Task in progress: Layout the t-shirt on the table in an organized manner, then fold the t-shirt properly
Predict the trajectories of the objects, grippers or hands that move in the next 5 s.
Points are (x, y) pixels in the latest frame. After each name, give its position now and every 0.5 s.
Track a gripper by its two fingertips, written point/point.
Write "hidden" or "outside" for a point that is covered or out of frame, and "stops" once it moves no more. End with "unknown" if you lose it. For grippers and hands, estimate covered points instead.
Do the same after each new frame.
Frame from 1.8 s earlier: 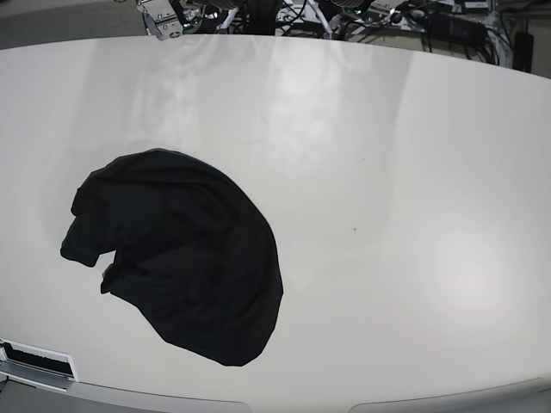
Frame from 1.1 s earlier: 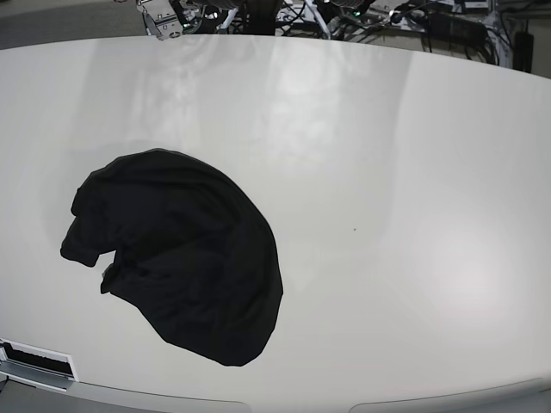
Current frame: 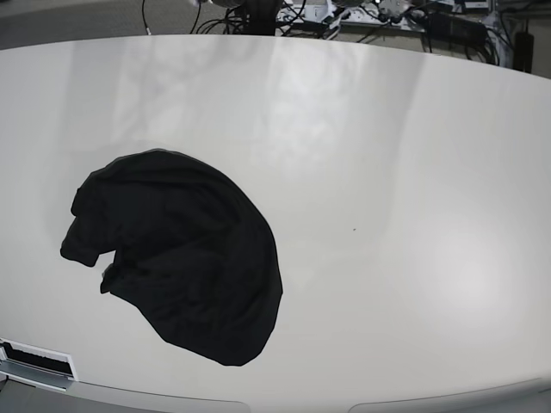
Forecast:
black t-shirt: (185, 250) (185, 250) (185, 250) (185, 250) (186, 248) (216, 235) (231, 228) (231, 228) (231, 228) (230, 228) (225, 230)
robot's left gripper: outside outside (435, 119)/(435, 118) (404, 162)/(403, 162) (407, 169)/(406, 169) (399, 166)/(398, 166) (398, 166)/(398, 166) (396, 167)/(395, 166) (384, 162)/(383, 162) (340, 181)/(314, 166) (269, 173)/(238, 166)
robot's right gripper: outside outside (143, 63)/(142, 64) (150, 202)/(149, 203) (152, 193)/(129, 201) (269, 191)/(267, 192) (285, 247)/(255, 275) (213, 229)/(181, 254) (194, 230)/(191, 232) (198, 255)/(195, 257) (192, 253)/(189, 255)

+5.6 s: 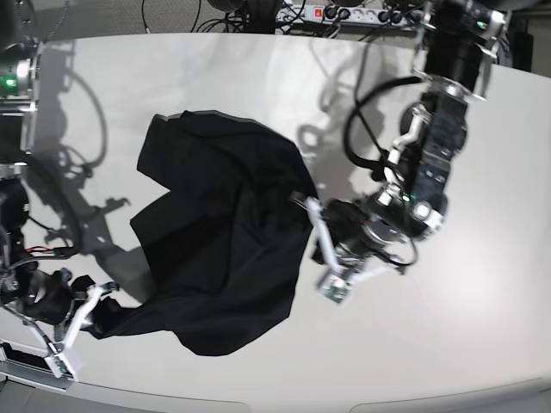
black t-shirt: (220, 232) (200, 232) (198, 232) (198, 232) (198, 232) (198, 232) (198, 232) (194, 237) (191, 264) (197, 313) (215, 340)
robot's left gripper: (330, 264)/(329, 264) (417, 346)/(417, 345) (287, 231)/(253, 212) (239, 206)/(200, 197) (227, 208)/(190, 199) (248, 207)/(207, 202) (264, 215)/(225, 215) (235, 203)/(205, 195) (239, 301)/(238, 300) (319, 403)/(317, 402) outside
robot's right gripper: (121, 323)/(118, 325) (92, 327)/(89, 329) (103, 311)/(101, 312) (108, 310)/(105, 311) (109, 309)/(106, 311) (108, 309)/(105, 310) (108, 308)/(105, 309) (108, 308)/(105, 309) (86, 347)/(83, 349) (52, 345)/(49, 347) outside

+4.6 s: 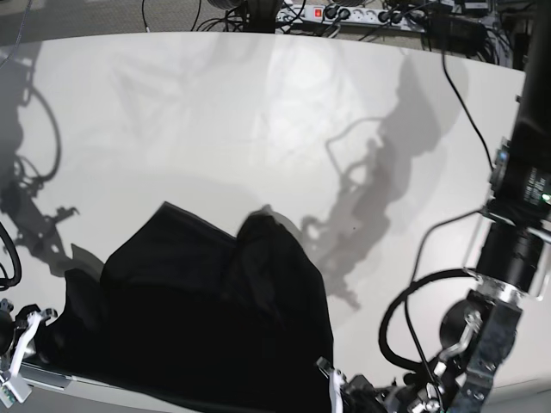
black t-shirt: (198, 323) (215, 336) (213, 317) (211, 297) (240, 229) (246, 210) stops
robot's left gripper: outside outside outside (364, 400)/(364, 399) (348, 168)/(347, 167) (397, 149)/(384, 136) (433, 148)/(419, 135) (432, 159)/(421, 130) (445, 139)/(445, 104) (421, 156)/(427, 122) (408, 160)/(415, 127)
robot's right gripper: (56, 352)/(53, 353) outside outside (63, 289)/(62, 291) (115, 149)/(114, 151) (105, 132)/(103, 134) (106, 140)/(104, 142) stops

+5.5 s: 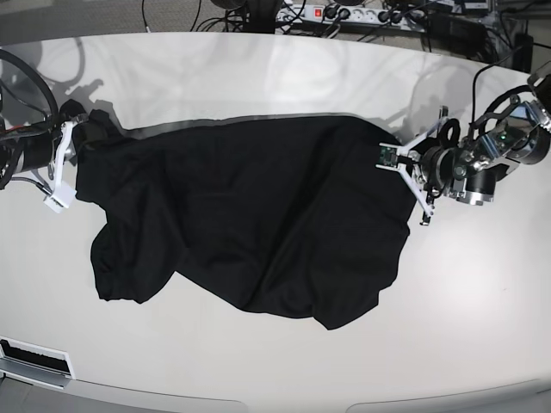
black t-shirt: (248, 208) (250, 209) (255, 220) (237, 253) (228, 328) (263, 258) (264, 260) (252, 355) (249, 290) (247, 258) (249, 232)
robot's left gripper: (406, 163)/(407, 157) (404, 163)/(405, 161) (437, 146)/(437, 143) outside (504, 396)/(503, 394) (471, 178)/(470, 177) (477, 351)/(476, 349) outside (480, 234)/(480, 233) (492, 225)/(492, 224) (482, 157)/(481, 155)
robot's right gripper: (107, 139)/(105, 140) (104, 162)/(102, 164) (107, 147)/(104, 151) (25, 318)/(21, 321) (22, 312)/(19, 316) (108, 139)/(106, 142) (28, 333)/(25, 336) outside (90, 186)/(87, 188) (85, 141)/(82, 144) (88, 91)/(86, 93)

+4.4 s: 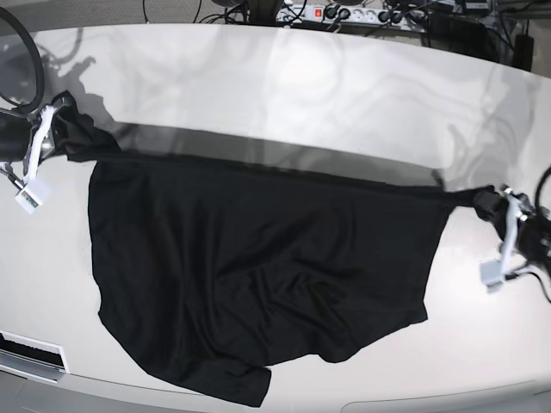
black t-shirt: (247, 262) (248, 239) (252, 204) (258, 186) (262, 176) (264, 180) (264, 185) (264, 191) (263, 194) (262, 198) (261, 200)
robot's left gripper: (490, 209)/(489, 208) (487, 172)/(487, 171) (501, 129)/(501, 128) (503, 73)/(503, 72) (506, 48)/(506, 47) (502, 78)/(502, 77) (495, 115)/(495, 113) (501, 149)/(501, 148) (495, 178)/(495, 176) (485, 202)/(484, 200) (486, 203)/(485, 202)
robot's right gripper: (86, 144)/(83, 146) (90, 98)/(88, 101) (77, 61)/(75, 64) (83, 32)/(81, 35) (86, 33)/(84, 36) (92, 70)/(90, 73) (107, 103)/(104, 107) (113, 122)/(111, 125) (112, 143)/(110, 147) (112, 148)/(109, 152) (130, 165)/(128, 169)

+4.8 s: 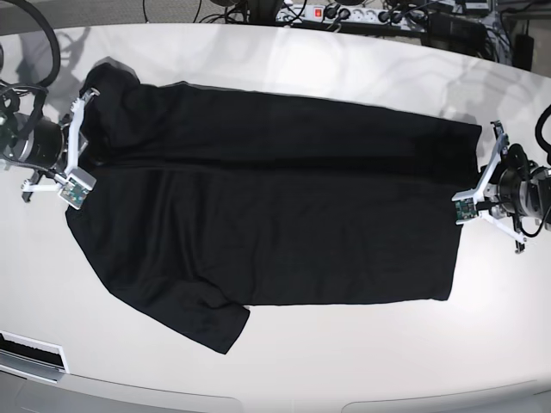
black t-shirt: (261, 200) (261, 200) (261, 200) (261, 200) (261, 201) (261, 202) (270, 198) (279, 193) (286, 189) stops
robot's left gripper: (485, 195)/(485, 194) (500, 240)/(492, 210) (504, 243)/(492, 206) (494, 204)/(480, 172) (461, 170)/(445, 146) (457, 164)/(457, 163) (476, 160)/(475, 158) (502, 161)/(501, 160) (494, 172)/(493, 171) (495, 172)/(494, 171) (503, 169)/(502, 168)
robot's right gripper: (108, 162)/(106, 165) (125, 193)/(110, 213) (134, 163)/(113, 192) (129, 88)/(102, 108) (134, 101)/(104, 112) (128, 111)/(101, 119) (110, 97)/(108, 99) (113, 104)/(111, 105) (134, 52)/(112, 73) (145, 58)/(121, 74) (121, 70)/(118, 72)

